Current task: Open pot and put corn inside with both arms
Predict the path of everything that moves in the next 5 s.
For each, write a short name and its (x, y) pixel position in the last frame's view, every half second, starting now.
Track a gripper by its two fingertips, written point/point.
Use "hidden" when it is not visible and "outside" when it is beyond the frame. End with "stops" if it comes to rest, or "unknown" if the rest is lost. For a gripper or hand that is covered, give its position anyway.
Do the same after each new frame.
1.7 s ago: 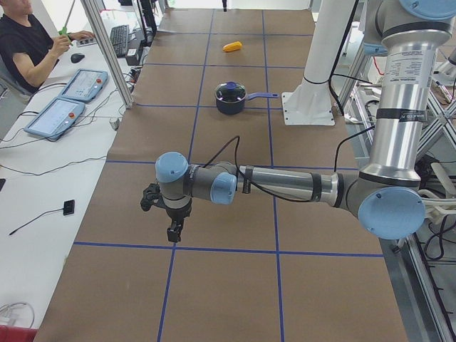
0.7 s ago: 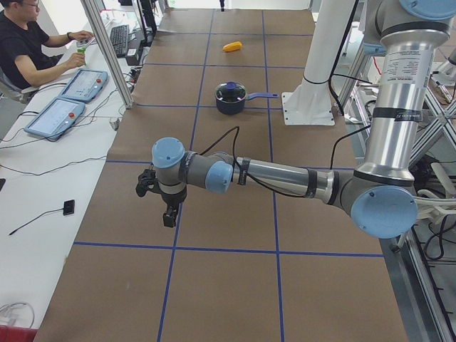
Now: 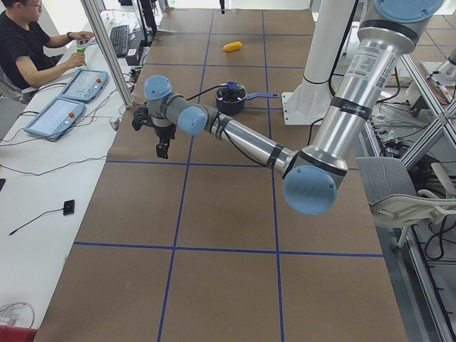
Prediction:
robot's left gripper: (165, 159)/(172, 141) (184, 120)/(188, 105) (209, 98)/(211, 85) (221, 89)/(224, 77) (227, 89)/(230, 78) (228, 91)/(231, 80) (228, 91)/(231, 81) (228, 92)/(231, 83) (229, 92)/(231, 84) (228, 89)/(230, 81) (221, 83)/(223, 75)
robot's right gripper: (224, 14)/(224, 7) (225, 16)/(224, 11) (227, 20)/(225, 15) (226, 23)/(223, 18) (223, 28)/(220, 23) (223, 31)/(220, 25) (224, 31)/(220, 26) (224, 32)/(220, 26) (224, 32)/(220, 26) (225, 33)/(221, 28) (231, 39)/(226, 33)

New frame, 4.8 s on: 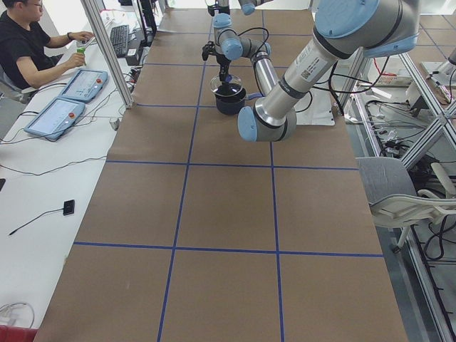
glass lid with blue knob: (226, 85) (223, 84) (219, 84) (216, 83) (211, 92) (205, 102) (199, 112) (195, 123) (195, 130) (195, 133) (197, 150)
yellow corn cob: hidden hidden hidden hidden hidden hidden (237, 67) (237, 77) hidden hidden hidden
robot's left gripper: (224, 85)/(226, 76) (217, 82)/(219, 74) (215, 83)/(218, 74) (214, 83)/(217, 75) (211, 85)/(214, 77) (204, 96)/(207, 87) (195, 110)/(200, 101) (190, 124)/(196, 115) (190, 128)/(196, 118) (191, 132)/(197, 122) (191, 152)/(198, 142)
robot's right gripper: (229, 36)/(224, 30) (234, 45)/(229, 39) (236, 49)/(231, 43) (235, 48)/(233, 46) (231, 49)/(229, 47) (226, 52)/(224, 49) (234, 68)/(232, 66) (236, 81)/(233, 79) (235, 85)/(232, 84) (235, 85)/(230, 82) (232, 80)/(225, 77)

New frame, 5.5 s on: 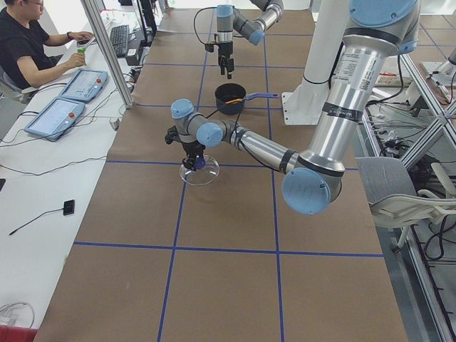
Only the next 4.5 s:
glass lid with blue knob: (199, 170) (201, 174) (202, 177) stops
robot's left gripper: (194, 170)/(201, 160) (195, 177)/(202, 167) (196, 178)/(203, 167) (195, 179)/(203, 167) (192, 179)/(201, 164) (173, 183)/(182, 167) (171, 212)/(181, 193) (182, 222)/(192, 202) stops
robot's right gripper: (230, 79)/(224, 75) (229, 79)/(223, 75) (229, 79)/(223, 75) (229, 79)/(223, 75) (227, 78)/(221, 74) (217, 69)/(213, 64) (213, 64)/(209, 60) (204, 54)/(202, 48) (197, 28)/(196, 21) (206, 14)/(206, 7)

